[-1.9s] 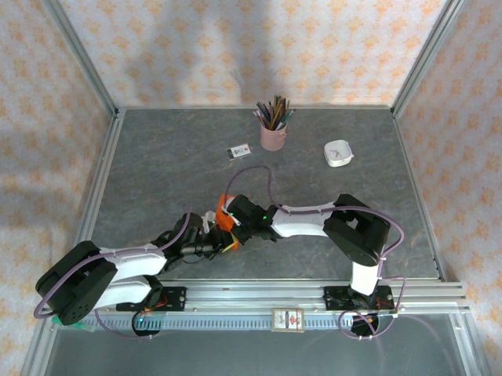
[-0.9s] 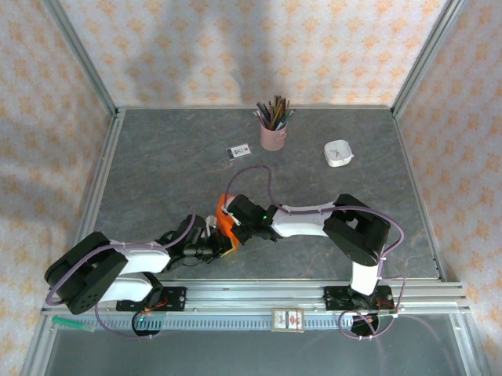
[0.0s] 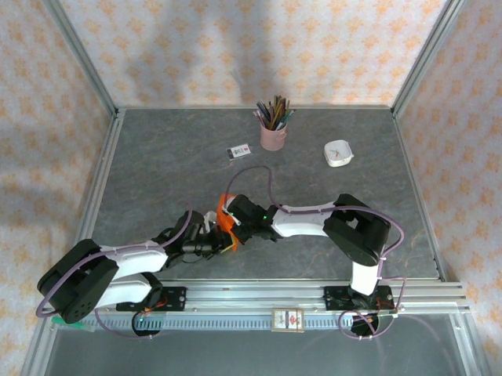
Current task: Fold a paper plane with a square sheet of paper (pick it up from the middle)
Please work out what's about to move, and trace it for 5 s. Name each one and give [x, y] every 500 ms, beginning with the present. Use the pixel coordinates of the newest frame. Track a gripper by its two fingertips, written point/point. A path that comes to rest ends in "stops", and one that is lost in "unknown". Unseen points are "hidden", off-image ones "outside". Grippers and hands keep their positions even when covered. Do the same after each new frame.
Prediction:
robot's left gripper: [235, 242]/[235, 242] [232, 235]/[232, 235] [230, 232]/[231, 232] stops
robot's right gripper: [239, 226]/[239, 226] [239, 226]/[239, 226] [239, 226]/[239, 226] [239, 226]/[239, 226] [239, 226]/[239, 226] [239, 226]/[239, 226] [239, 226]/[239, 226] [242, 224]/[246, 220] [243, 223]/[247, 221] [228, 243]/[229, 243] [230, 246]/[230, 246]

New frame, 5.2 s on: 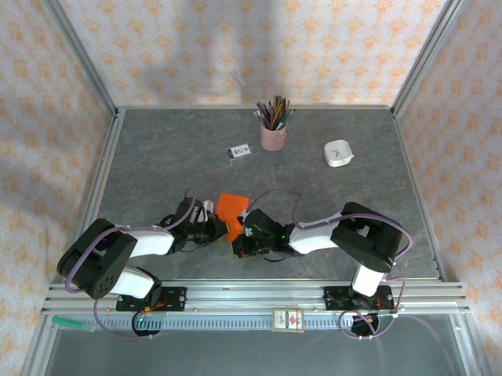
orange folded paper: [231, 218] [231, 218] [231, 218] [235, 218] [235, 218] [235, 218] [236, 218] [236, 218] [237, 218] [239, 220] [242, 222]
robot's left gripper: [228, 231]/[228, 231] [228, 231]/[229, 231] [228, 231]/[228, 230] [226, 227]/[230, 224] [231, 232]/[233, 231] [231, 228]/[232, 227] [226, 218]/[228, 217] [220, 211]/[224, 208] [227, 221]/[231, 219] [220, 211]/[225, 209] [213, 213]/[221, 209]
robot's right gripper: [233, 249]/[233, 249] [233, 244]/[233, 244] [231, 243]/[231, 243] [236, 243]/[236, 243] [237, 244]/[237, 244] [238, 244]/[238, 244] [238, 245]/[238, 245] [239, 245]/[239, 245] [239, 245]/[239, 245] [241, 245]/[241, 245] [250, 244]/[251, 244]

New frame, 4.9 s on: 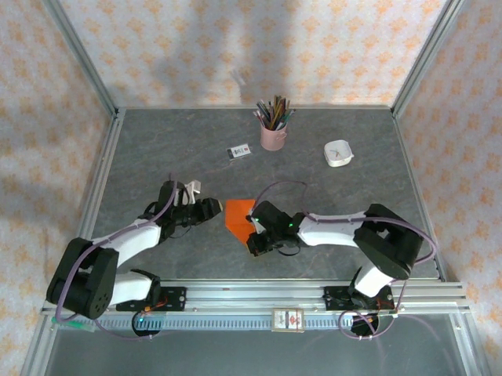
robot's left gripper: [214, 211]/[221, 207] [213, 219]/[222, 215] [216, 224]/[225, 220] [216, 227]/[225, 223] [221, 227]/[230, 223] [224, 224]/[233, 220] stops
robot's right gripper: [250, 247]/[250, 247] [240, 220]/[241, 219] [249, 215]/[251, 214] [244, 228]/[244, 228] [251, 229]/[251, 229] stops

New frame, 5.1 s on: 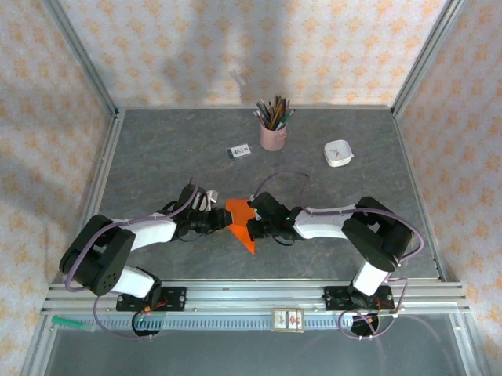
orange folded paper: [242, 222] [243, 222] [240, 220] [235, 221] [234, 223] stops
robot's left gripper: [227, 223]/[233, 221] [229, 222]/[231, 221] [230, 219]/[230, 219] [224, 222]/[225, 222] stops
robot's right gripper: [251, 228]/[251, 228] [251, 228]/[251, 228] [251, 227]/[255, 225] [235, 234]/[245, 229] [233, 241]/[243, 236] [227, 237]/[237, 232] [229, 236]/[236, 232] [229, 236]/[236, 233] [232, 237]/[242, 231] [230, 236]/[238, 232] [234, 234]/[236, 233]

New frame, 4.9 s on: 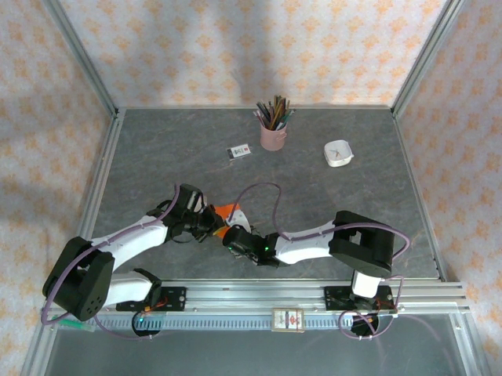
robot's right gripper: [233, 235]/[237, 233] [236, 233]/[236, 233] [246, 231]/[246, 231] [244, 232]/[244, 232] [243, 232]/[243, 232] [243, 235]/[243, 235] [244, 235]/[244, 235] [241, 238]/[241, 238] [240, 239]/[240, 239] [244, 237]/[244, 237] [246, 238]/[246, 238]

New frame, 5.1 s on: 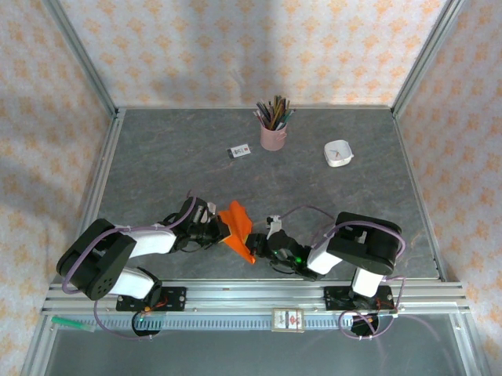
robot's right gripper: [246, 238]/[246, 238] [242, 234]/[242, 234] [241, 237]/[241, 237] [240, 237]/[240, 237] [241, 237]/[241, 237] [241, 237]/[241, 237] [243, 238]/[243, 238] [237, 237]/[238, 237] [236, 239]/[239, 238] stops

